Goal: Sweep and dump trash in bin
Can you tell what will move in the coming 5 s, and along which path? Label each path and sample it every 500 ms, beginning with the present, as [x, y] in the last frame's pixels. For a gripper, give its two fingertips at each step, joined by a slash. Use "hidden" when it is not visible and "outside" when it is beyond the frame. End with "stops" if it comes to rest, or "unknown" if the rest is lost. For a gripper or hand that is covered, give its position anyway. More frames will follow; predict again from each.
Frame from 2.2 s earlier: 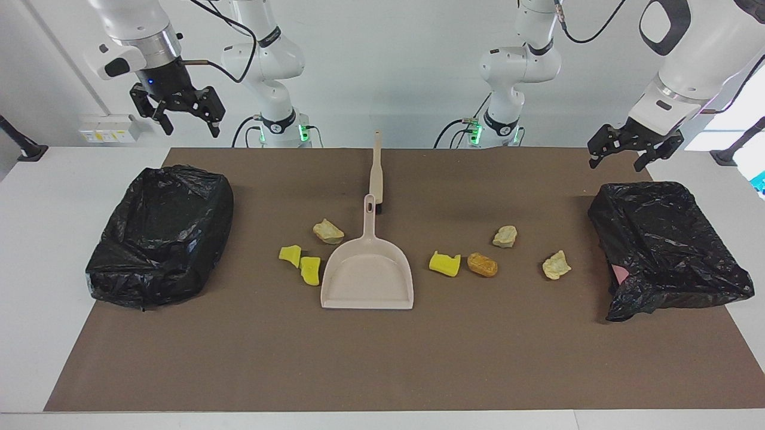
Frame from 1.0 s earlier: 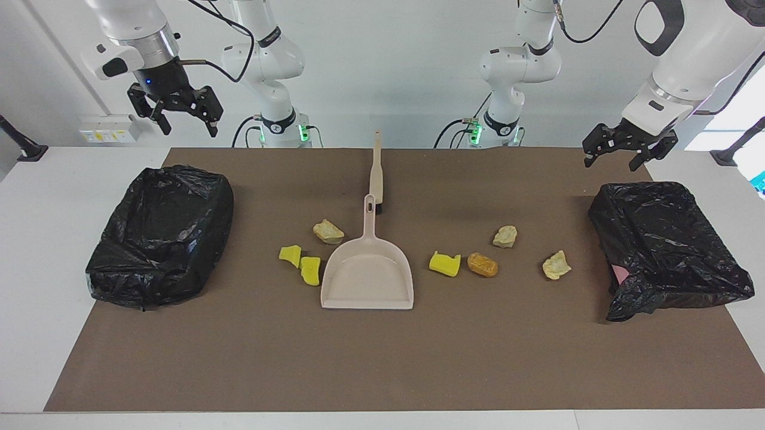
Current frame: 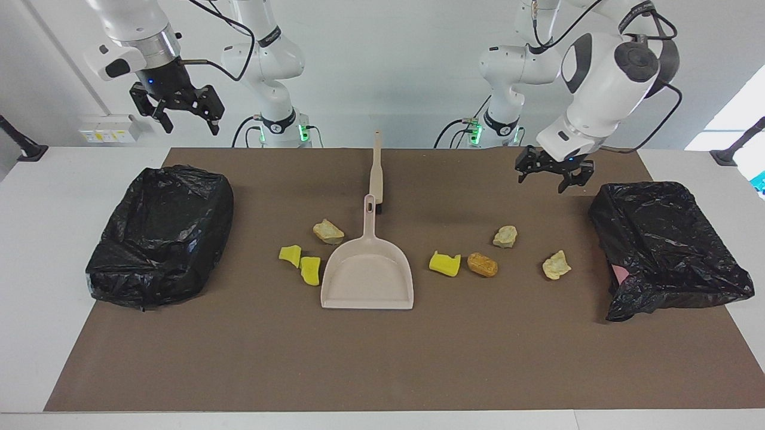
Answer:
beige hand brush: [377, 176] [377, 176] [377, 176] [377, 176] [377, 176] [381, 177] [400, 183] [454, 198] [533, 222] [581, 240] [567, 248]
pale yellow crumpled scrap: [556, 265] [556, 265] [556, 265] [556, 265] [556, 265] [556, 265] [556, 265] [556, 265] [556, 265] [556, 265] [539, 263]
robot's left gripper: [498, 181]/[533, 192] [434, 179]/[465, 190] [385, 160]/[414, 168] [369, 154]/[396, 160] [364, 151]/[390, 156] [374, 157]/[381, 158] [393, 157]/[401, 157] [436, 174]/[444, 172] [510, 200]/[519, 197] [571, 214]/[580, 212] [546, 223]/[555, 223]
robot's right gripper: [172, 130]/[214, 132] [172, 130]/[215, 132] [172, 129]/[215, 132] [174, 130]/[216, 132] [175, 130]/[218, 131] [176, 129]/[218, 130] [177, 132]/[219, 133] [190, 135]/[232, 136] [291, 198]/[330, 199] [350, 227]/[384, 229] [351, 221]/[382, 222]

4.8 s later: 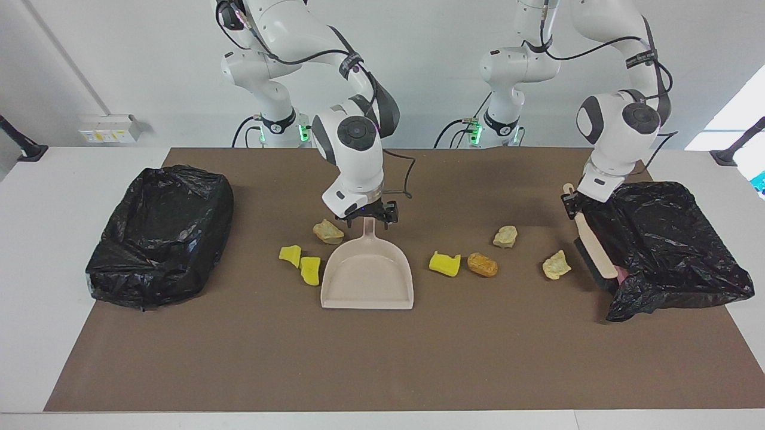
beige dustpan: [367, 268] [367, 268] [367, 269] [369, 268] [364, 252] [358, 241] [352, 237] [367, 236] [390, 233] [397, 231] [400, 231]
beige hand brush: [593, 247] [535, 248] [476, 235] [473, 232] [496, 236] [487, 236] [471, 233] [461, 234] [432, 226] [415, 217] [445, 209]
wide yellow sponge piece: [445, 264] [445, 264] [422, 266] [420, 264] [412, 254] [412, 251] [411, 251] [412, 251] [394, 240] [383, 221] [385, 218]
orange-brown lump: [482, 265] [482, 265] [448, 268] [445, 267] [441, 266] [441, 266] [438, 266] [434, 268] [411, 260] [395, 252] [394, 250]
pale yellow crumpled scrap: [556, 265] [517, 261] [460, 253] [456, 253] [460, 254] [460, 254] [453, 252] [445, 252] [415, 244] [397, 234] [402, 231]
beige and orange scrap: [504, 237] [504, 237] [464, 221] stops
robot's left gripper: [562, 222]/[571, 221] [521, 221]/[530, 221] [471, 210]/[480, 210] [475, 207]/[484, 207] [491, 205]/[499, 204] [484, 209]/[493, 209] [457, 203]/[465, 204] [457, 207]/[465, 208] [433, 205]/[441, 207] [415, 192]/[423, 195] [441, 181]/[449, 181]
robot's right gripper: [351, 223]/[383, 225] [359, 220]/[375, 220] [355, 221]/[366, 220] [327, 221]/[337, 215] [314, 231]/[319, 222] [310, 232]/[313, 222] [295, 225]/[298, 215] [319, 227]/[321, 218] [344, 221]/[347, 213] [350, 219]/[353, 210] [352, 219]/[355, 210]

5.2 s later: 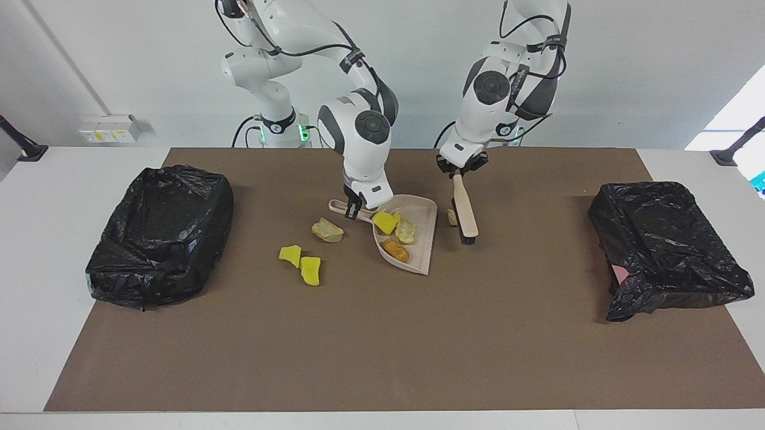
beige dustpan: [400, 231] [402, 228] [402, 228] [402, 228] [402, 228] [392, 225] [375, 218] [335, 208] [240, 193] [159, 183] [134, 191]
beige hand brush: [463, 205] [483, 200] [451, 197] [428, 192] [433, 193] [447, 195] [459, 195] [434, 183] [417, 181] [411, 181] [410, 180]
wide yellow sponge piece: [386, 221] [388, 221] [388, 221] [388, 221] [387, 220] [377, 216] [358, 210] [316, 196] [222, 181] [140, 169] [125, 179]
orange-brown lump: [396, 250] [400, 247] [400, 247] [400, 247] [400, 247] [389, 245] [368, 240] [322, 230] [222, 216] [137, 204] [134, 217]
pale yellow crumpled scrap: [405, 231] [408, 229] [408, 229] [407, 229] [403, 228] [393, 225] [375, 219] [334, 209] [240, 194] [158, 183] [147, 194]
beige and orange scrap: [459, 217] [458, 217] [440, 217] [416, 218] [412, 216] [404, 212] [388, 206] [351, 195] [261, 178] [184, 171] [169, 182]
robot's left gripper: [449, 178]/[458, 177] [469, 176]/[477, 175] [443, 175]/[450, 175] [420, 170]/[428, 171] [418, 165]/[426, 166] [449, 171]/[458, 170] [455, 172]/[463, 171] [416, 160]/[424, 159] [400, 161]/[407, 160] [394, 163]/[414, 161] [411, 187]/[438, 182]
robot's right gripper: [352, 219]/[355, 210] [354, 220]/[357, 211] [354, 220]/[356, 211] [354, 220]/[356, 211] [354, 220]/[356, 211] [353, 220]/[356, 211] [326, 210]/[329, 201] [278, 190]/[283, 181] [182, 176]/[190, 167] [88, 153]/[98, 144] [61, 165]/[68, 155]

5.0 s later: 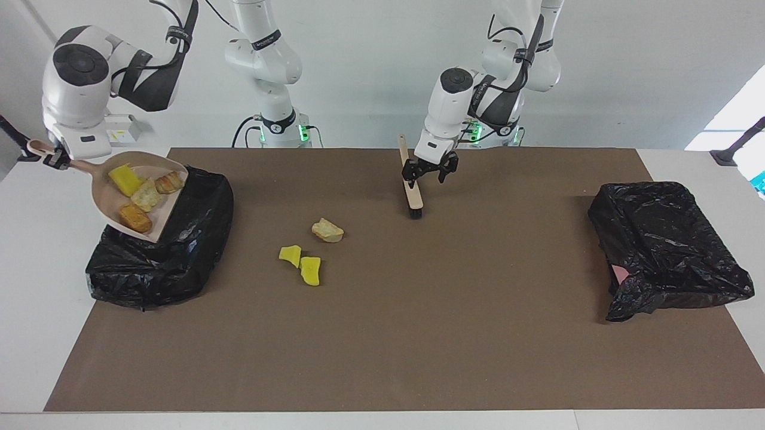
beige dustpan: [134, 191] [128, 197] [116, 173] [171, 175] [256, 206] [332, 251] [393, 295] [422, 306] stops
wide yellow sponge piece: [126, 179] [162, 202] [167, 205] [158, 210] stops
orange-brown lump: [134, 217] [177, 237] [153, 264] [164, 262] stops
pale yellow crumpled scrap: [147, 195] [193, 194] stops
beige and orange scrap: [169, 183] [188, 210] stops
robot's left gripper: [411, 188]/[439, 182] [457, 209]/[489, 208] [514, 192]/[550, 195] [548, 169]/[588, 173] [553, 166]/[592, 170] [557, 165]/[598, 169] [563, 165]/[604, 169] [567, 166]/[608, 169] [568, 166]/[608, 169] [541, 187]/[582, 190] [488, 215]/[526, 219]
robot's right gripper: [61, 165]/[68, 156] [64, 177]/[67, 165] [47, 141]/[52, 130] [115, 118]/[126, 111] [218, 149]/[232, 147] [317, 193]/[330, 193] [390, 240]/[401, 240] [410, 254]/[421, 253] [401, 241]/[424, 240] [395, 180]/[428, 177] [392, 162]/[420, 157]

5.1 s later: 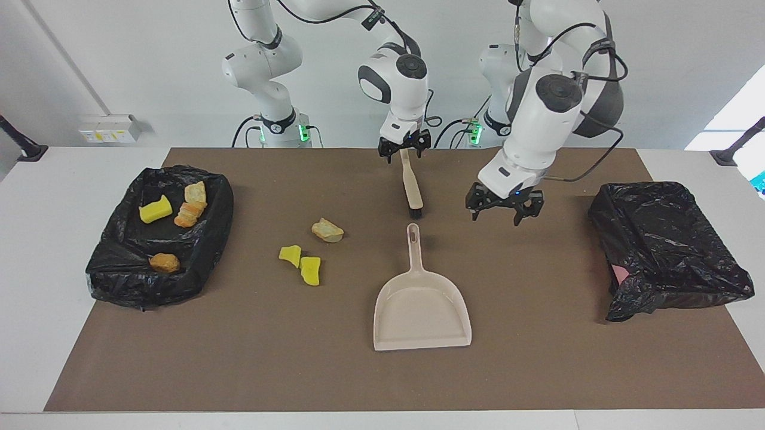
beige dustpan: [422, 307] [422, 307] [422, 307] [422, 307] [422, 308] [435, 309] [450, 296] [436, 268] [407, 236] [392, 227] [385, 231]
beige hand brush: [410, 180] [410, 180] [407, 178] [390, 174] [346, 185] [290, 216] [265, 244] [279, 249] [307, 243] [340, 241] [335, 231]
tan crumpled scrap: [327, 231] [327, 231] [327, 231] [327, 231] [327, 231] [327, 231] [327, 231] [327, 231] [331, 228] [342, 225] hidden
small yellow sponge piece: [290, 254] [290, 254] [290, 254] [290, 254] [290, 254] [290, 254] [290, 254] [296, 253] [322, 249] [358, 247] [358, 241]
long yellow sponge piece: [311, 270] [311, 270] [311, 270] [311, 270] [311, 270] [311, 270] [311, 270] [313, 270] [331, 270] [358, 271] [349, 268]
robot's left gripper: [476, 218]/[514, 223] [432, 238]/[467, 242] [402, 247]/[436, 249] [397, 254]/[424, 255] [406, 257]/[419, 257] [430, 257]/[442, 257] [465, 241]/[478, 245] [471, 228]/[480, 236] [448, 209]/[452, 218] [427, 203]/[431, 211] [424, 208]/[428, 216]
robot's right gripper: [390, 162]/[418, 157] [391, 158]/[416, 153] [397, 159]/[405, 158] [376, 147]/[383, 146] [341, 156]/[349, 156] [289, 182]/[298, 183] [256, 214]/[266, 215] [266, 215]/[275, 214] [301, 209]/[310, 207] [335, 209]/[343, 208] [339, 194]/[347, 192]

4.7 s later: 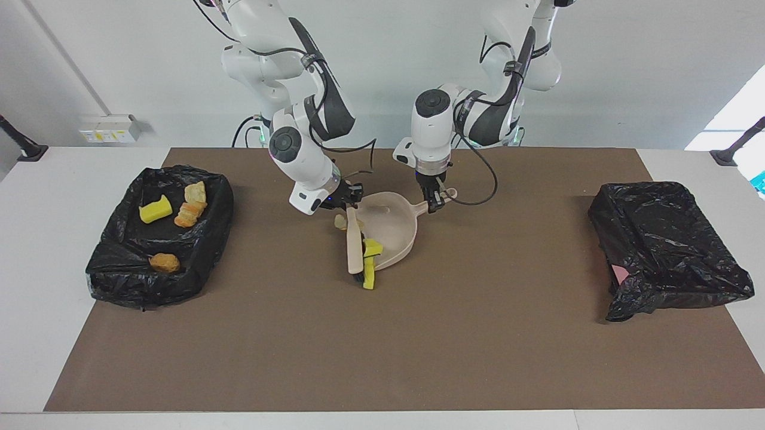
beige dustpan: [388, 227] [384, 233] [386, 231] [387, 229] [386, 230] [385, 231] [385, 231] [395, 240] [422, 254] [467, 256] [537, 252]
beige hand brush: [354, 241] [325, 226] [329, 226] [327, 227] [309, 228] [323, 228] [356, 226] [330, 195] [336, 168] [358, 180] [372, 188]
tan crumpled scrap: [348, 223] hidden hidden [349, 231] [359, 226] [369, 220] [377, 215] [385, 226] [410, 238] [453, 237] [519, 232]
small yellow sponge piece: [372, 247] [349, 238] [331, 240] [321, 241] [338, 241] [358, 238] [375, 235] [381, 247] [407, 261] [450, 262] [518, 258]
long yellow sponge piece: [368, 272] [338, 265] [333, 264] [333, 263] [349, 261] [365, 256] [379, 250] [388, 261] [415, 277] [460, 280] [530, 279]
robot's left gripper: [427, 204]/[431, 212] [425, 213]/[429, 221] [430, 213]/[434, 221] [425, 204]/[429, 212] [424, 206]/[428, 214] [424, 206]/[428, 214] [424, 207]/[428, 215] [435, 218]/[439, 226] [463, 229]/[468, 237] [511, 228]/[518, 238] [598, 226]/[606, 237]
robot's right gripper: [347, 208]/[355, 206] [311, 192]/[320, 189] [301, 196]/[309, 194] [329, 195]/[337, 193] [323, 179]/[331, 177] [297, 209]/[306, 207] [343, 194]/[351, 192] [323, 161]/[332, 160] [330, 134]/[339, 134] [356, 150]/[364, 150] [368, 159]/[376, 160]

